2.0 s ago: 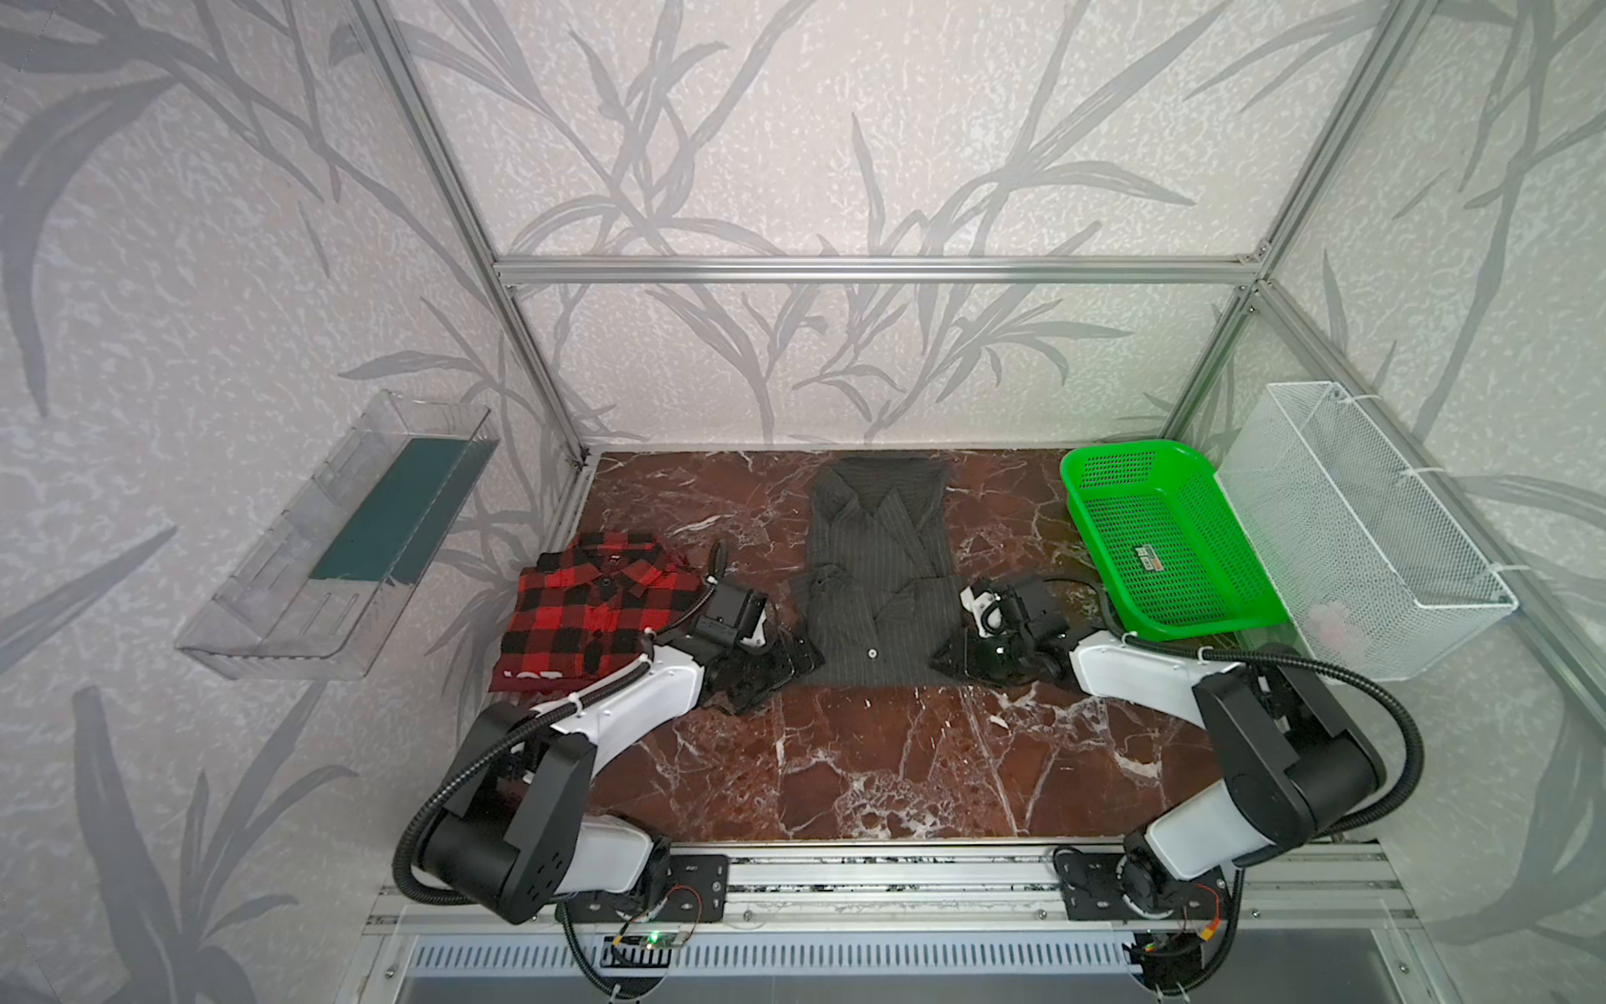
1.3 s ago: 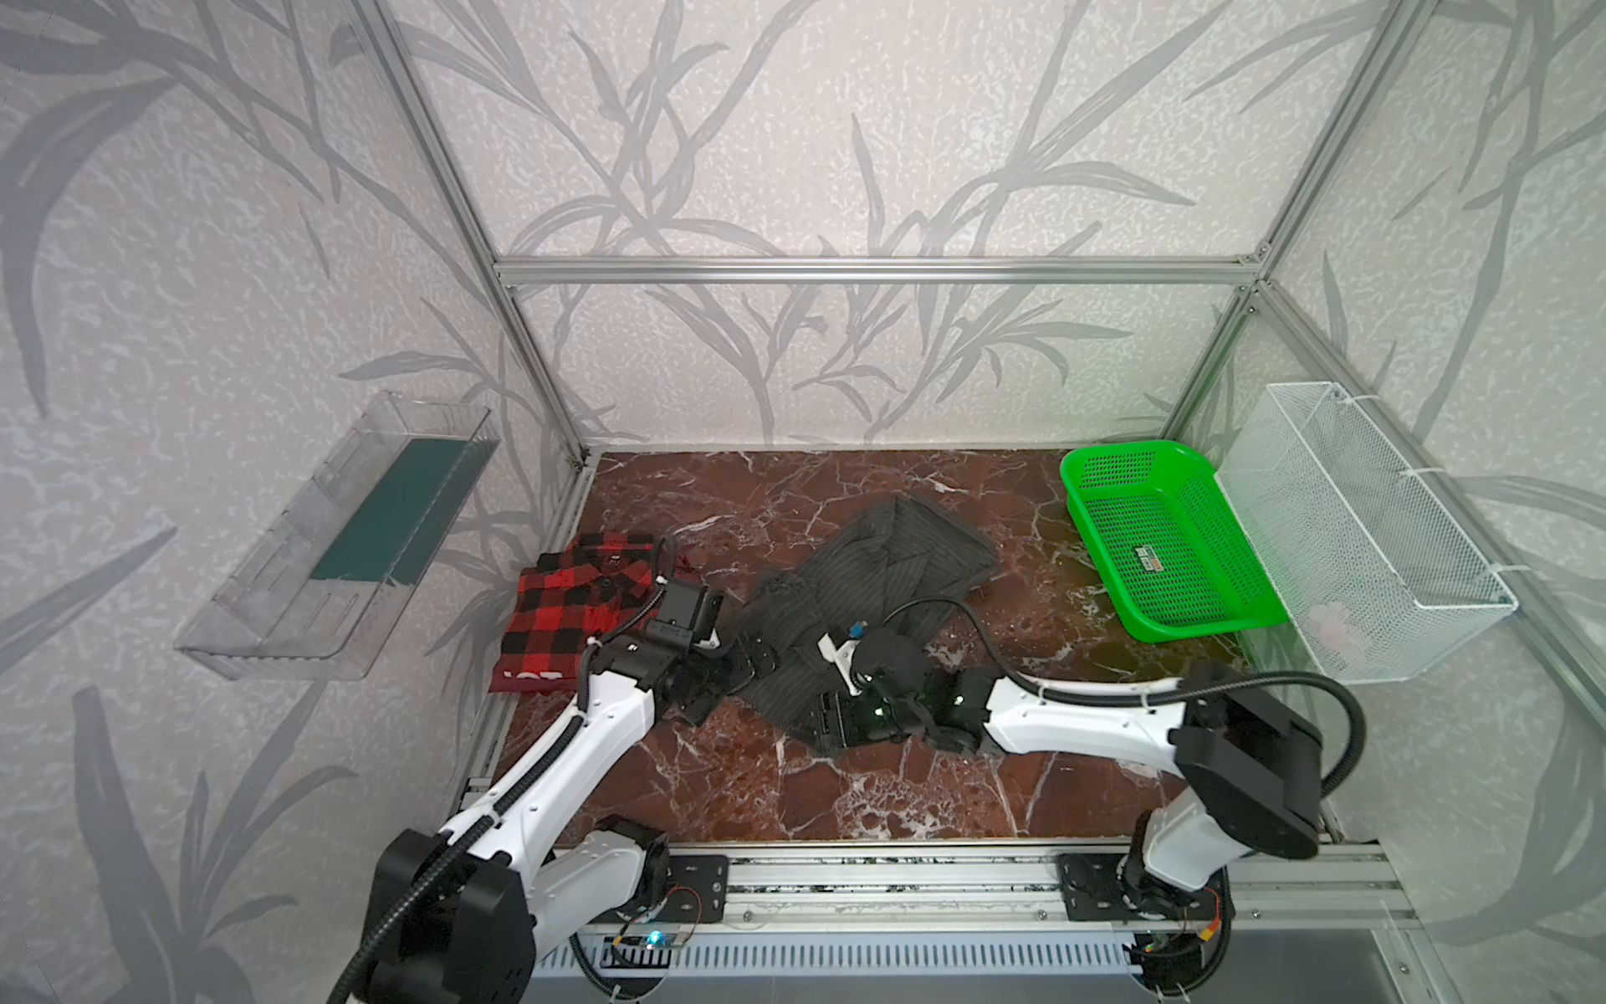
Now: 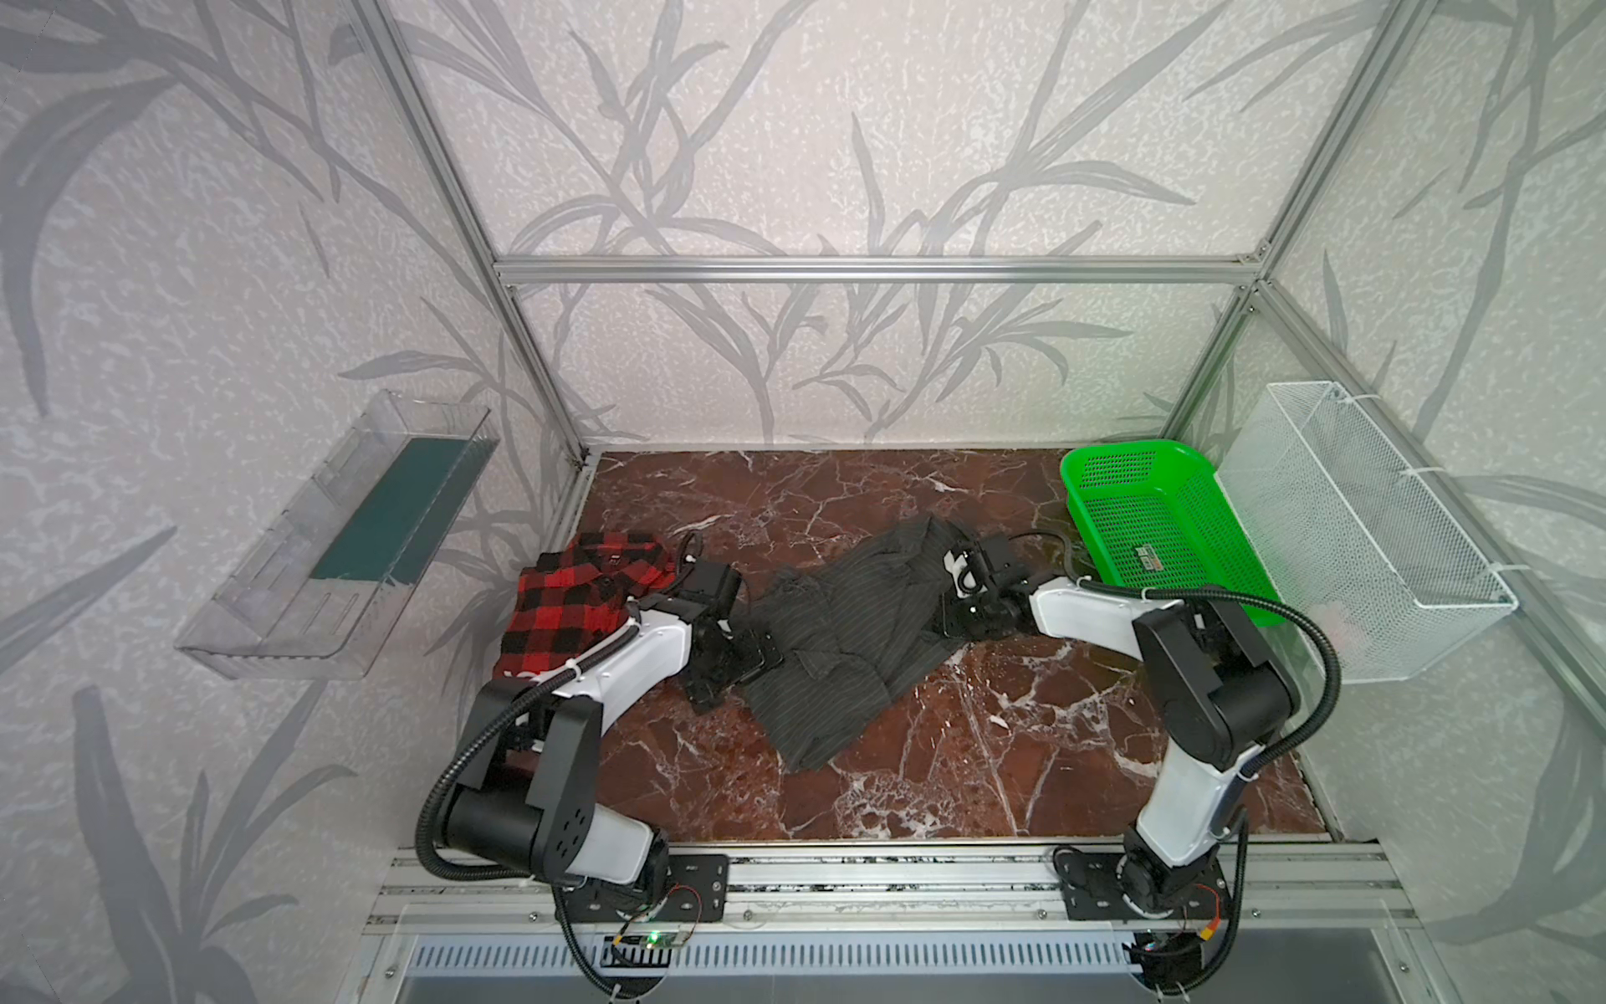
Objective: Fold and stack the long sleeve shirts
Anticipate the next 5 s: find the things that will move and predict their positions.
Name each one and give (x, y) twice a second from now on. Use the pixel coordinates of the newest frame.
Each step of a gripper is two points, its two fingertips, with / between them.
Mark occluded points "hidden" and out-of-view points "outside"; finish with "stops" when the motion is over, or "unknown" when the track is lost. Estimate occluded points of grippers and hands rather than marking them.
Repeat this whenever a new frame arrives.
dark grey striped shirt: (863, 635) (908, 675) (900, 673) (891, 673) (891, 670) (891, 670) (876, 680) (844, 680) (816, 682) (821, 674) (829, 671)
left gripper: (778, 660)/(768, 635) (783, 638)/(770, 610) (775, 667)/(761, 640) (785, 658)/(770, 633) (795, 653)/(775, 630) (778, 680)/(773, 670) (758, 693)/(753, 683) (739, 656)/(729, 656) (777, 621)/(767, 621) (861, 612)/(851, 612) (909, 625)/(899, 625)
right gripper: (939, 627)/(944, 610) (961, 688)/(969, 663) (906, 659)/(914, 634) (843, 668)/(853, 645) (843, 668)/(853, 645) (843, 668)/(853, 645) (876, 645)/(883, 630) (973, 640)/(978, 621) (959, 658)/(970, 641) stops

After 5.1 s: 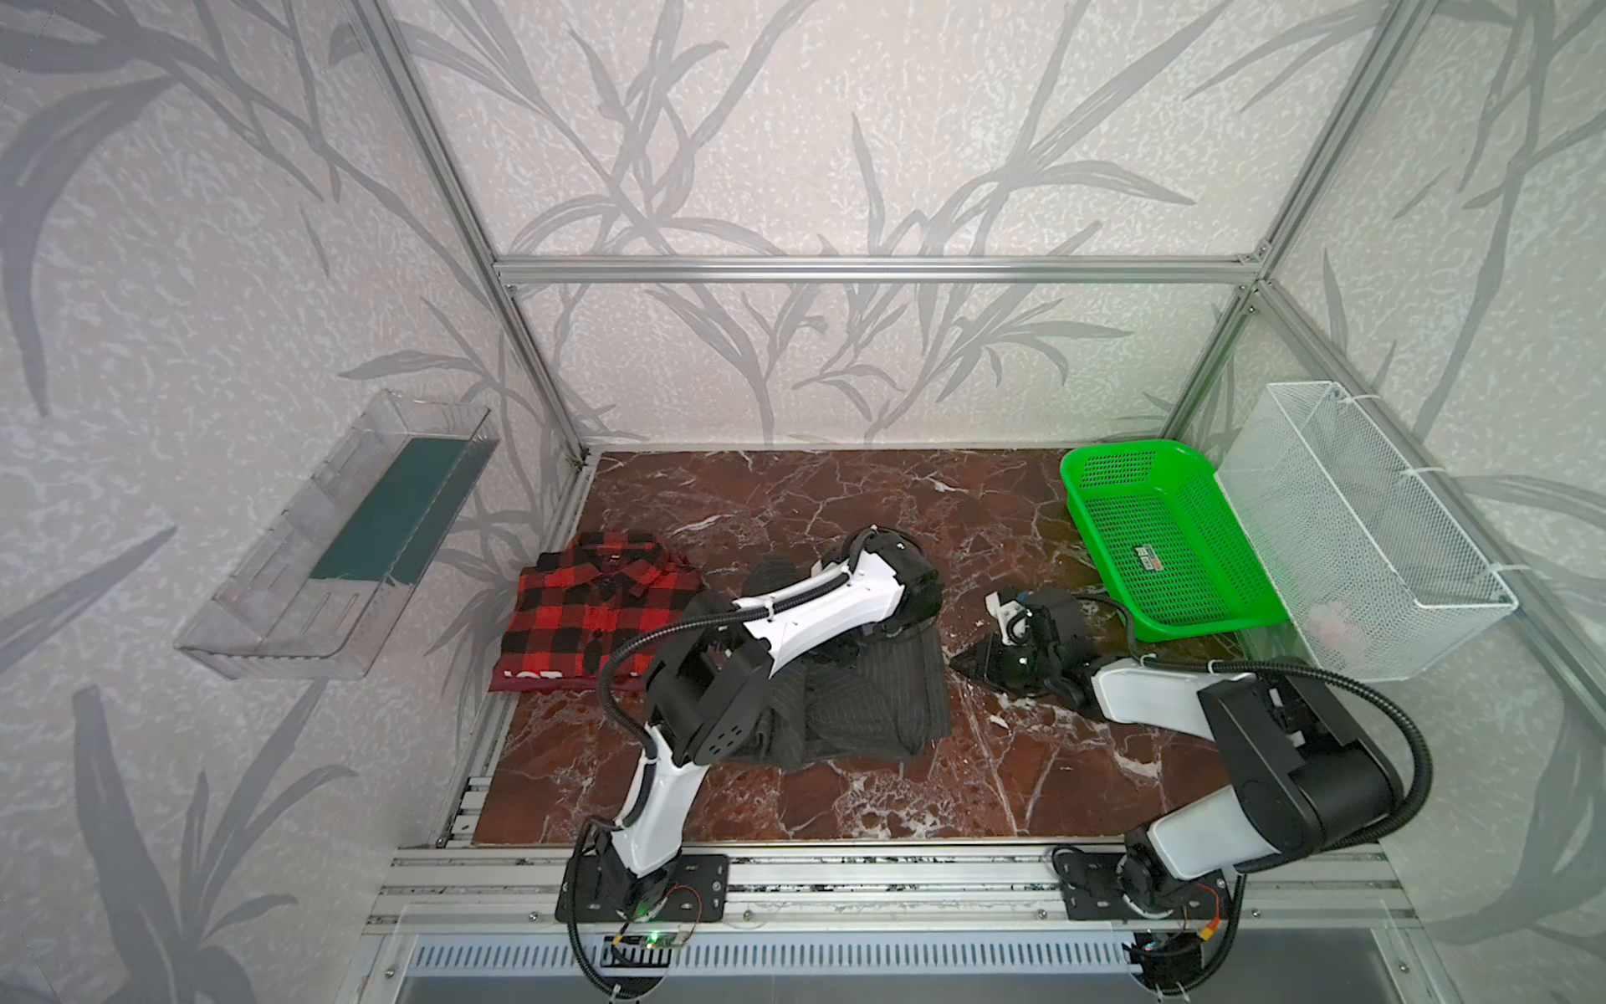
dark grey striped shirt: (831, 670) (841, 670) (846, 670) (851, 669) (855, 668) (859, 668) (862, 670) (871, 670) (889, 677) (904, 683) (910, 685)
left gripper: (918, 627)/(908, 627) (956, 630)/(946, 635) (961, 633)/(951, 635) (972, 626)/(962, 629) (982, 619)/(972, 623) (978, 625)/(968, 631) (953, 651)/(943, 658) (949, 680)/(939, 686) (963, 709)/(951, 714) (936, 679)/(920, 685) (876, 652)/(855, 661)
right gripper: (949, 665)/(961, 650) (918, 670)/(931, 653) (906, 675)/(918, 655) (911, 675)/(922, 656) (916, 675)/(926, 657) (922, 668)/(930, 650) (930, 649)/(934, 631) (944, 633)/(947, 617) (963, 653)/(965, 637) (962, 687)/(966, 668) (952, 690)/(960, 670)

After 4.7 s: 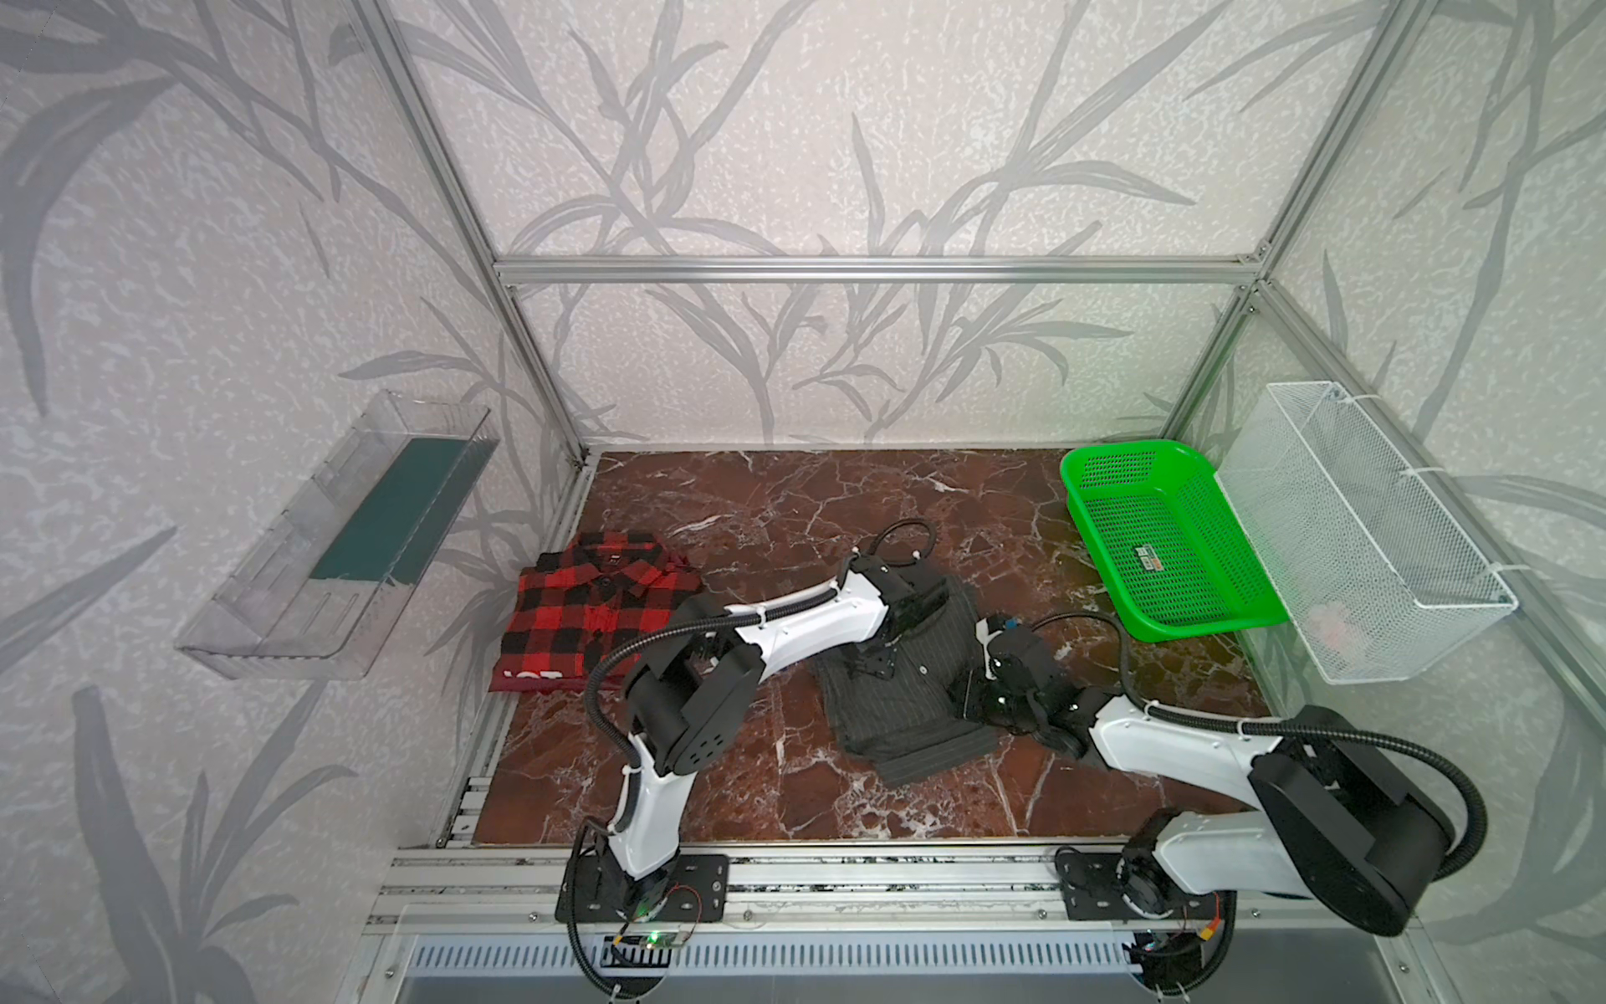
dark grey striped shirt: (908, 683) (911, 688) (916, 688) (915, 689) (904, 703) (906, 703) (903, 705) (903, 703) (896, 695) (881, 669) (875, 663)
left gripper: (908, 643)/(888, 650) (848, 660)/(826, 670) (838, 693)/(826, 703) (838, 695)/(831, 705) (838, 696)/(833, 662) (836, 706)/(826, 721) (837, 709)/(827, 726) (816, 683)/(806, 700) (841, 708)/(831, 725) (890, 736)/(878, 750) (898, 728)/(884, 740)
right gripper: (954, 698)/(959, 678) (951, 683)/(961, 663) (979, 660)/(986, 638) (976, 687)/(984, 665) (977, 716)/(984, 696) (986, 724)/(993, 704) (979, 744)/(986, 723) (979, 715)/(989, 693) (949, 690)/(956, 670) (915, 596)/(924, 574) (930, 592)/(940, 567)

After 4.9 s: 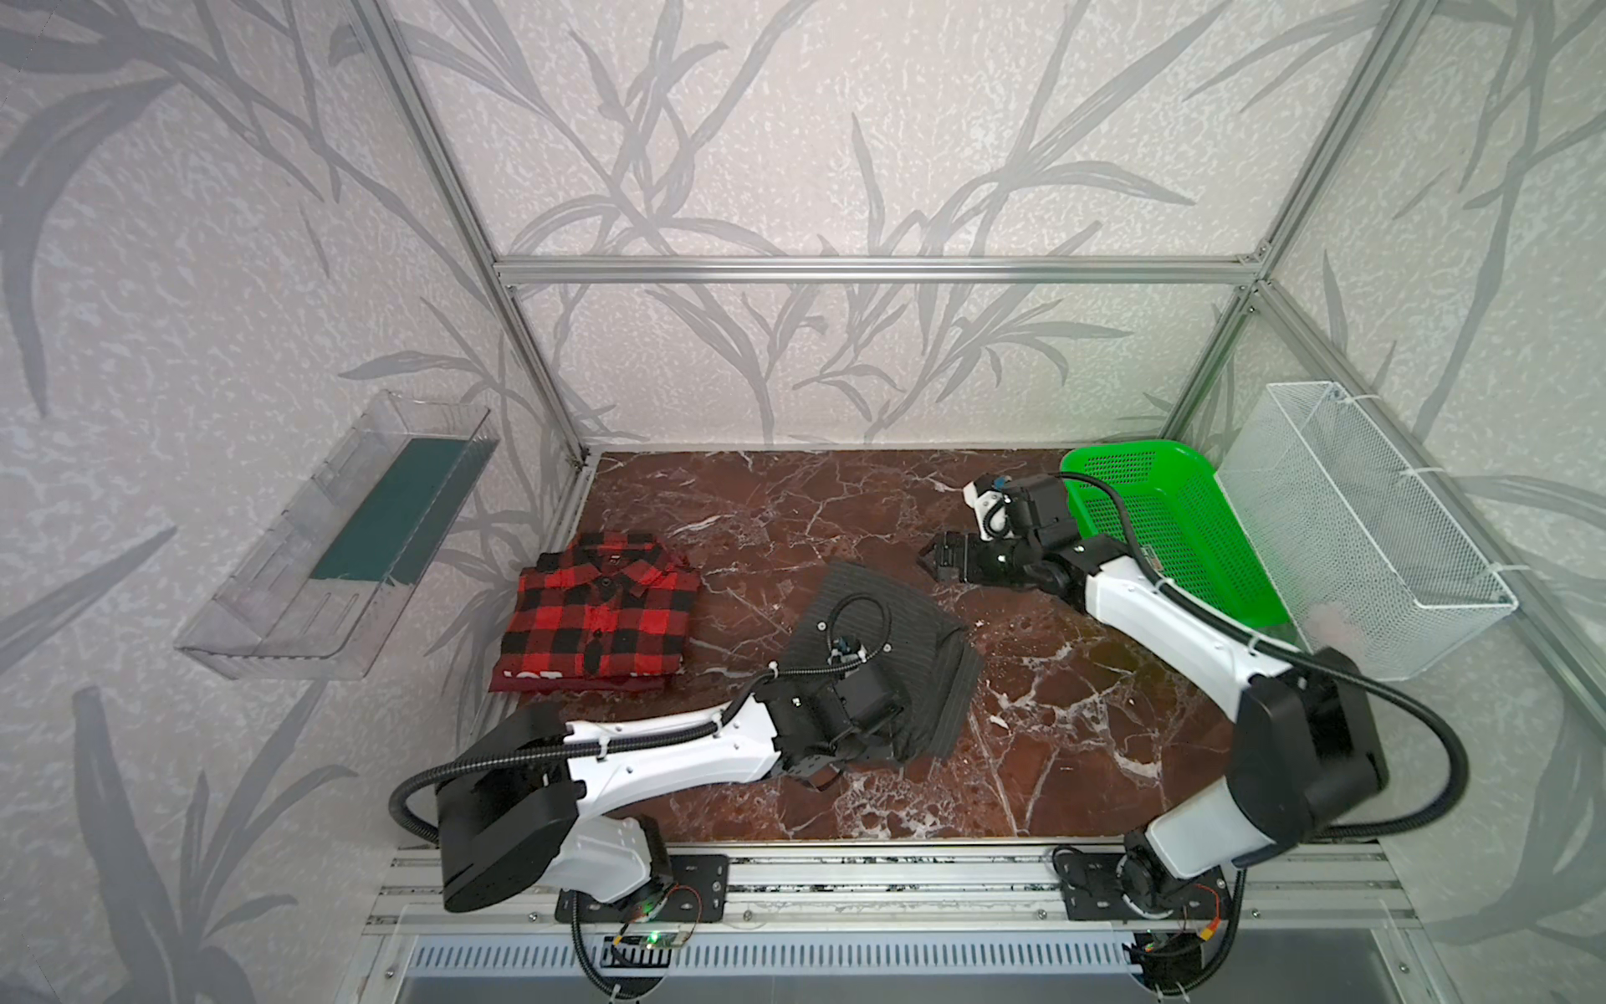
dark grey striped shirt: (876, 660) (872, 670) (871, 673) (873, 673) (879, 679) (878, 688) (876, 688) (874, 690) (901, 700) (927, 700) (1016, 660)
left gripper: (901, 743)/(888, 756) (891, 685)/(872, 696) (898, 668)/(880, 678) (937, 666)/(921, 680) (944, 661)/(927, 678) (953, 670)/(938, 685) (949, 672)/(934, 685) (947, 673)/(932, 687) (920, 693)/(895, 706) (907, 700)/(874, 713) (883, 695)/(851, 708)
right gripper: (921, 565)/(931, 540) (955, 668)/(965, 643) (948, 693)/(958, 670) (948, 689)/(956, 668) (959, 698)/(966, 676) (950, 693)/(955, 672) (938, 691)/(945, 671) (936, 690)/(944, 670) (962, 698)/(968, 676) (990, 691)/(994, 671) (1056, 670)/(1059, 650)

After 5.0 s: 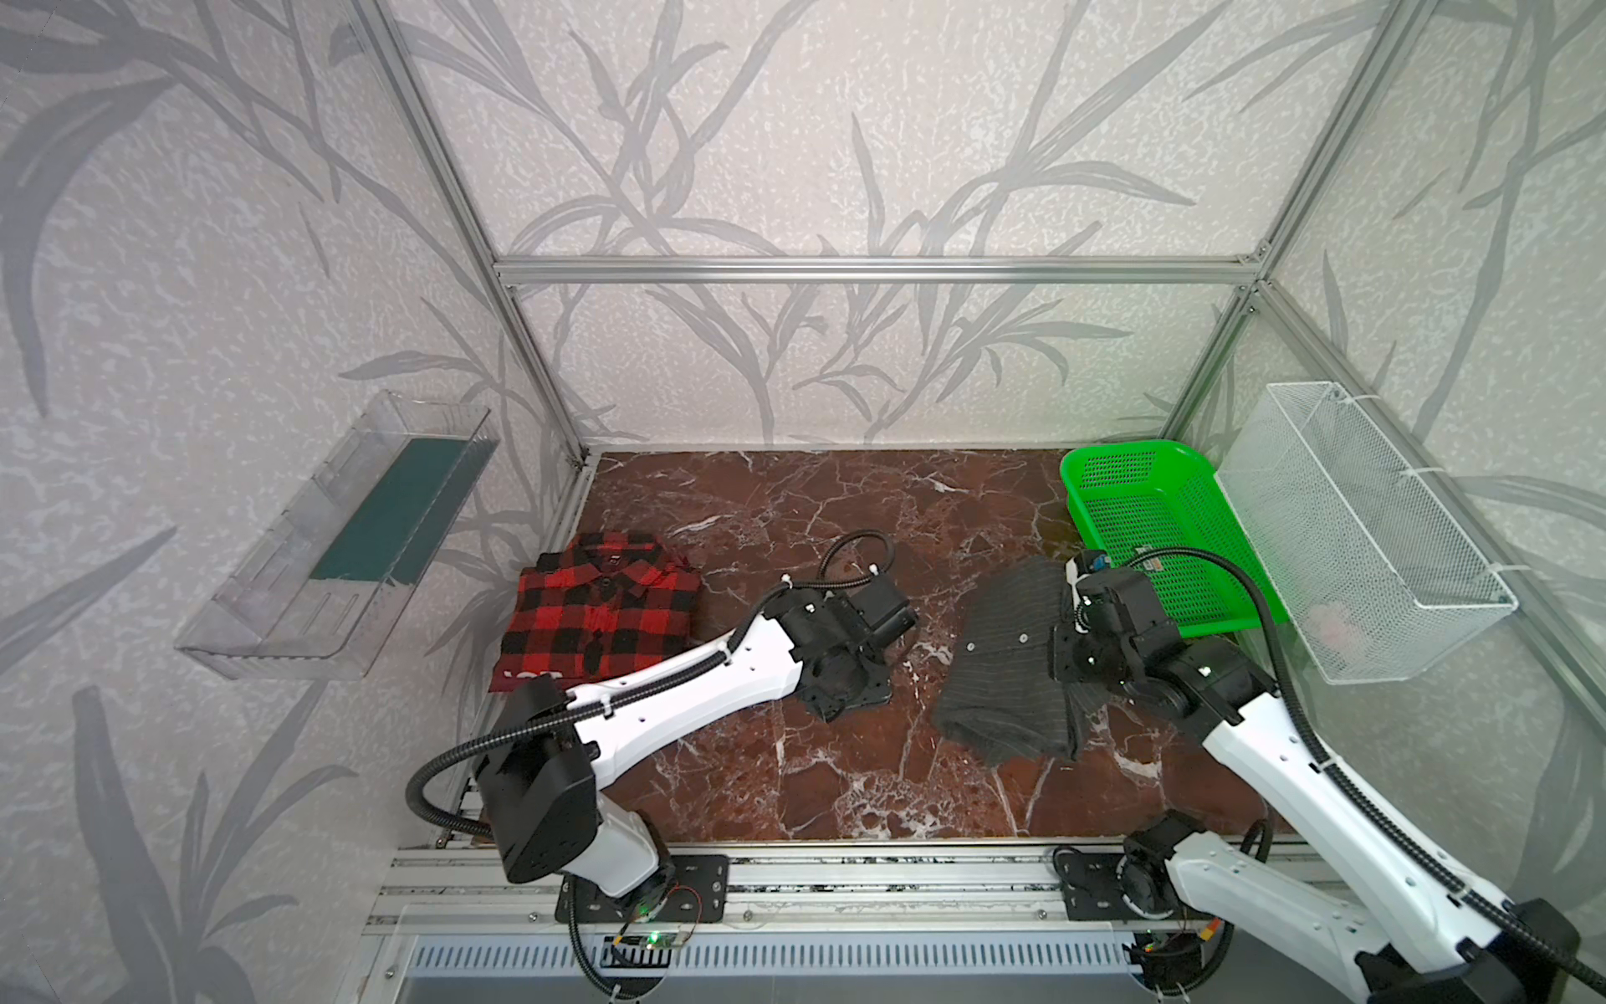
dark grey striped shirt: (1016, 660) (1012, 653) (1000, 645) (949, 658) (905, 695) (886, 710) (885, 711) (881, 712) (875, 717) (882, 722) (892, 718)
left gripper: (883, 695)/(851, 708) (841, 694)/(816, 711) (800, 693)/(781, 714) (768, 700)/(751, 725) (747, 734)/(732, 756) (744, 739)/(729, 761) (758, 744)/(740, 764) (792, 736)/(778, 752) (838, 709)/(824, 720) (898, 655)/(879, 658) (890, 603)/(860, 613)
right gripper: (1056, 670)/(1059, 650) (996, 630)/(1002, 615) (927, 603)/(935, 593) (822, 649)/(832, 637) (766, 702)/(776, 690) (806, 713)/(816, 698) (954, 699)/(951, 674) (955, 726)/(953, 703) (953, 764)/(951, 740) (926, 804)/(924, 780) (886, 804)/(884, 777)

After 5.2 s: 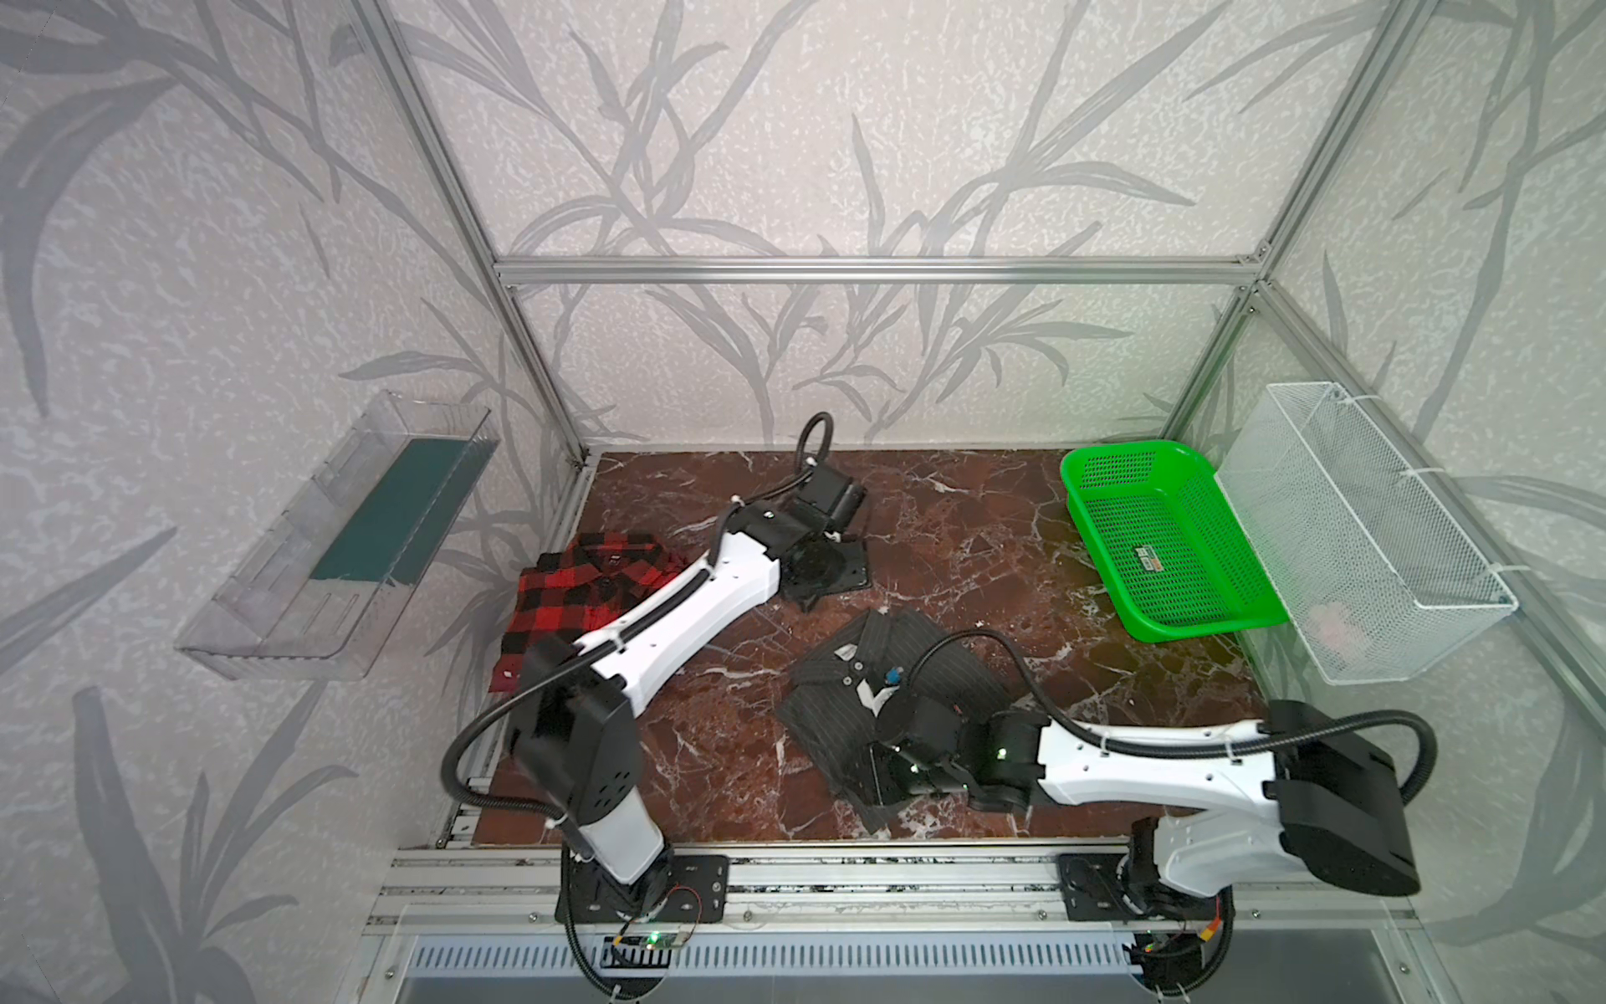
dark grey striped shirt: (888, 715) (888, 715) (883, 713) (876, 708) (877, 708) (878, 708) (875, 709) (865, 714) stops
left gripper: (861, 582)/(823, 597) (796, 712)/(779, 731) (784, 751)/(770, 769) (789, 731)/(777, 747) (795, 731)/(783, 734) (801, 732)/(789, 720) (802, 733)/(791, 710) (790, 731)/(782, 707) (783, 732)/(775, 703) (791, 731)/(779, 700) (815, 726)/(791, 698)
right gripper: (873, 796)/(871, 766) (852, 774)/(842, 743) (836, 771)/(825, 744) (827, 747)/(823, 725) (872, 735)/(871, 712) (916, 722)/(919, 699) (947, 718)/(952, 695) (941, 736)/(948, 711) (933, 743)/(943, 715) (916, 740)/(931, 711) (889, 734)/(909, 706)

